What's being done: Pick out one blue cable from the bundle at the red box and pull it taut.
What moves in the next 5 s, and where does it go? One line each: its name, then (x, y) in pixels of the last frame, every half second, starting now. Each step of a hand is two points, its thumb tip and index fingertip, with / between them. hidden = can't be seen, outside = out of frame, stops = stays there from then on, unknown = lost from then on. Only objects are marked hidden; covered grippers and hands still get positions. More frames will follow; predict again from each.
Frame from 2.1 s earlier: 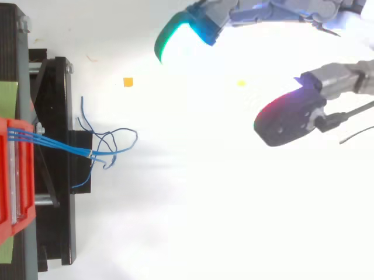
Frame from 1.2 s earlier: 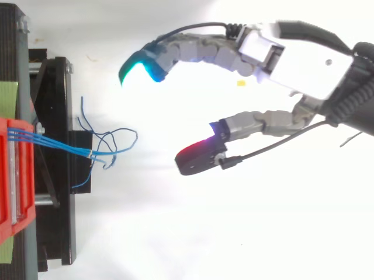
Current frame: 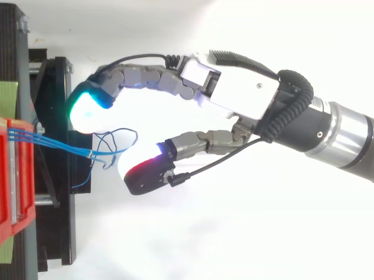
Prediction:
robot hand: (120, 171)/(84, 132) (118, 185)/(88, 149) (106, 202)/(77, 179) (109, 193)/(81, 176) (112, 184)/(84, 172) (114, 175)/(87, 169) (113, 171)/(89, 168) (112, 167)/(90, 167) (108, 167)/(85, 166) (106, 160)/(82, 159) (104, 166)/(77, 165)

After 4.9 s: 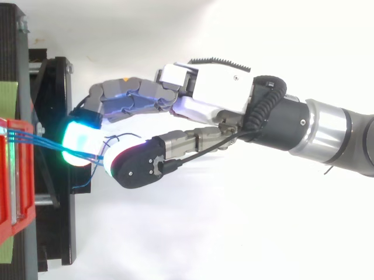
blue cable: (77, 156) (77, 154) (77, 156) (77, 157) (78, 151) (80, 150) (81, 152) (80, 158) (81, 162) (83, 160) (84, 157)
blue cable: (93, 156) (92, 153) (93, 155) (95, 156) (97, 150) (99, 150) (100, 152) (100, 159) (101, 163) (106, 161) (108, 157)
blue cable: (86, 153) (85, 151) (86, 152) (88, 153) (89, 147) (91, 147) (92, 149) (92, 155) (93, 159) (98, 156) (99, 153)
robot hand: (105, 166)/(77, 164) (103, 167)/(75, 169) (102, 172)/(75, 176) (104, 179)/(78, 185) (103, 167)/(84, 179) (101, 156)/(88, 179) (100, 154)/(90, 182) (99, 164)/(88, 190) (98, 171)/(88, 196) (100, 167)/(93, 195) (103, 166)/(98, 191)

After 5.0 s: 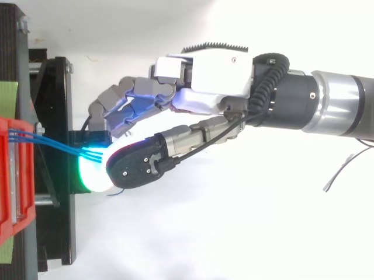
blue cable: (84, 157) (87, 151) (87, 151) (87, 150) (87, 150) (85, 153) (84, 158) (85, 160) (83, 159) (82, 158) (83, 165)
blue cable: (108, 157) (108, 153) (109, 153) (109, 153) (109, 153) (110, 154) (110, 149) (112, 147) stops
blue cable: (99, 153) (101, 148) (102, 148) (102, 148) (102, 148) (102, 149) (102, 146) (103, 145) stops
robot hand: (103, 166)/(98, 191) (111, 173)/(105, 187) (110, 176)/(105, 187) (112, 173)/(106, 187) (105, 164)/(106, 187) (108, 173)/(107, 186) (117, 188)/(109, 183) (121, 192)/(110, 180) (117, 186)/(110, 180) (114, 185)/(108, 179) (122, 197)/(110, 180)

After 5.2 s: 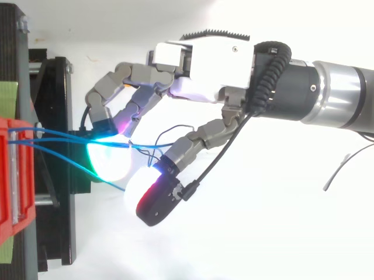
blue cable: (84, 169) (77, 174) (75, 168) (75, 168) (74, 169) stops
blue cable: (115, 145) (109, 145) (108, 146) (108, 145) (107, 146) (105, 147) (104, 150) (104, 154) (103, 159) stops
blue cable: (106, 143) (102, 143) (101, 141) (101, 141) (100, 141) (99, 142) (98, 144) (98, 147) (98, 149) (98, 149) (98, 154)
robot hand: (127, 205)/(112, 180) (105, 156)/(102, 180) (103, 162)/(105, 180) (107, 165)/(105, 178) (105, 162)/(102, 177) (100, 157)/(98, 177) (101, 162)/(96, 177) (104, 170)/(95, 177) (106, 174)/(95, 177) (100, 156)/(95, 177) (102, 164)/(96, 177)

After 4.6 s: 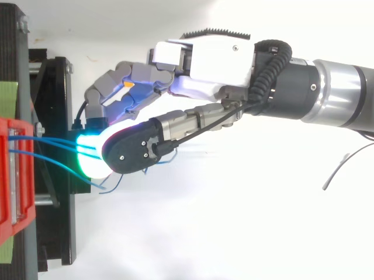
robot hand: (98, 151)/(95, 177) (103, 167)/(96, 177) (100, 164)/(93, 175) (99, 158)/(93, 175) (100, 159)/(93, 175) (111, 179)/(94, 175) (108, 173)/(95, 175) (105, 168)/(97, 175) (104, 163)/(99, 176) (103, 163)/(99, 175) (104, 166)/(100, 174)

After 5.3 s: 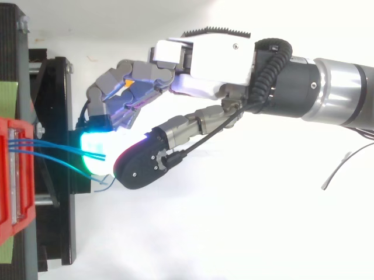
blue cable: (103, 159) (103, 160) (102, 161) (102, 165) (102, 165) (102, 165) (102, 165) (102, 166) (101, 166) (100, 166) (99, 171)
robot hand: (108, 170)/(100, 174) (110, 176)/(99, 174) (110, 177)/(99, 174) (110, 177)/(100, 174) (104, 164)/(100, 174) (107, 171)/(101, 173) (107, 173)/(100, 173) (107, 166)/(99, 172) (112, 167)/(100, 172) (111, 179)/(101, 172) (108, 173)/(98, 171)

